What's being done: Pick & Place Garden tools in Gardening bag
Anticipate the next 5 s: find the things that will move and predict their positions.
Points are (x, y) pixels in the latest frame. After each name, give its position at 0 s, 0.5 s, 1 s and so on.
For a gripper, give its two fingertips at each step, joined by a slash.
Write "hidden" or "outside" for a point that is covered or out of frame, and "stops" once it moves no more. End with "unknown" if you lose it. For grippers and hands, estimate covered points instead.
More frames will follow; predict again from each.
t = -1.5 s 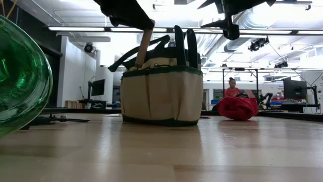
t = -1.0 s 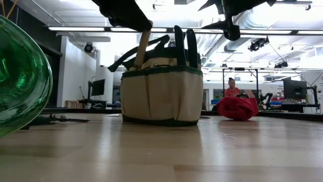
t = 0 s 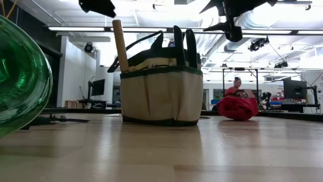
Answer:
beige and green gardening bag: (161, 86) (161, 86) (161, 86) (161, 86) (161, 86) (161, 86) (161, 86) (162, 86) (170, 86) (185, 86) (203, 86)
wooden-handled garden tool: (124, 68) (126, 69) (127, 69) (126, 69) (124, 70) (123, 71) (123, 71) (123, 71) (131, 72) (172, 85) (233, 104)
dark-handled garden clippers: (187, 64) (187, 64) (187, 64) (187, 64) (187, 64) (187, 64) (187, 64) (188, 64) (196, 63) (215, 69) (238, 80)
robot's left gripper: (112, 15)/(111, 9) (101, 23)/(101, 23) (122, 38)/(122, 38) (121, 43)/(121, 43) (126, 34)/(122, 25) (114, 20)/(111, 12) (112, 21)/(111, 17) (112, 21)/(111, 17) (113, 19)/(111, 14) (116, 15)/(114, 7) (119, 11)/(117, 1)
robot's right gripper: (199, 15)/(203, 31) (199, 17)/(204, 32) (199, 16)/(204, 32) (202, 2)/(203, 20) (205, 28)/(216, 44) (193, 44)/(208, 59) (190, 56)/(206, 71) (195, 61)/(202, 67) (206, 62)/(206, 63) (220, 60)/(220, 60) (231, 60)/(231, 60)

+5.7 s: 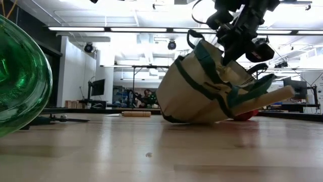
beige and green gardening bag: (206, 85) (197, 87) (190, 88) (190, 88) (189, 89) (186, 89) (185, 87) (191, 77) (197, 80) (197, 86) (196, 89)
wooden-handled garden tool: (240, 108) (218, 112) (201, 116) (200, 116) (198, 115) (187, 114) (182, 105) (189, 75) (176, 75) (177, 80) (179, 77)
dark-handled garden clippers: (241, 82) (232, 87) (226, 91) (225, 90) (223, 90) (219, 91) (220, 88) (239, 74) (240, 73) (236, 76) (232, 76)
robot's left gripper: outside outside (173, 12)/(178, 10) (168, 38)/(175, 44) (170, 52)/(178, 57) (155, 72)/(159, 76) (155, 77)/(155, 77) (154, 29)/(154, 29) (153, 55)/(153, 55) (159, 65)/(159, 65) (162, 75)/(162, 75)
robot's right gripper: (225, 65)/(225, 66) (216, 73)/(216, 73) (214, 72)/(214, 72) (212, 71)/(212, 71) (211, 70)/(211, 70) (211, 70)/(211, 70) (212, 69)/(212, 69) (226, 52)/(226, 52) (233, 53)/(233, 53) (228, 64)/(228, 64) (223, 79)/(223, 79)

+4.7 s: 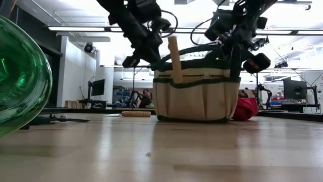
robot's left gripper: (159, 71)/(159, 71) (162, 76)/(162, 76) (160, 77)/(167, 70) (153, 61)/(159, 54) (115, 66)/(120, 62) (73, 71)/(71, 67) (69, 69)/(65, 64) (68, 66)/(57, 60) (36, 86)/(15, 78) (19, 104)/outside (27, 119)/outside
robot's right gripper: (225, 71)/(225, 71) (223, 79)/(223, 79) (218, 71)/(226, 77) (220, 50)/(230, 62) (239, 40)/(248, 50) (245, 32)/(250, 42) (264, 22)/(258, 35) (286, 0)/(271, 20) (268, 20)/(261, 33) stops

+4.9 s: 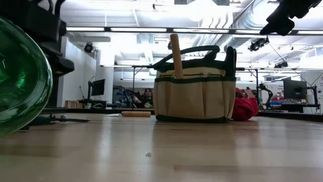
green pruning shears with strap: (51, 121) (51, 121) (50, 121) (50, 118) (53, 104) (76, 85) (104, 77) (122, 69) (135, 55) (147, 48) (147, 47)
robot's left gripper: (21, 117)/outside (24, 129)/outside (8, 139)/(3, 140) (29, 109)/(29, 109) (70, 38)/(70, 38) (103, 4)/(103, 4) (116, 12)/(116, 12) (129, 7)/(129, 7) outside outside outside

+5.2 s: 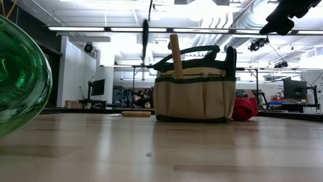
green pruning shears with strap: (144, 48) (151, 44) (157, 40) (159, 44) (161, 48) (162, 55) (161, 63) (160, 64) (160, 63) (161, 61) (162, 68)
robot's left gripper: outside outside outside outside outside outside outside outside outside outside (168, 3)/(168, 3)

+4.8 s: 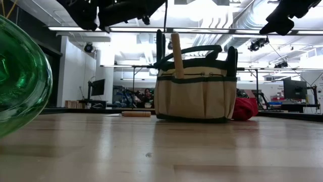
green pruning shears with strap: (161, 61) (164, 77) (164, 78) (164, 79) (166, 85) stops
robot's left gripper: outside (171, 12)/(171, 12) (172, 21)/(172, 21) (174, 34)/(174, 34) (169, 58)/(169, 58) (162, 58)/(162, 58) (163, 62)/(163, 62) (157, 60)/(158, 59) (142, 55)/(143, 53) (118, 52)/(115, 50) (73, 48)/(55, 39)

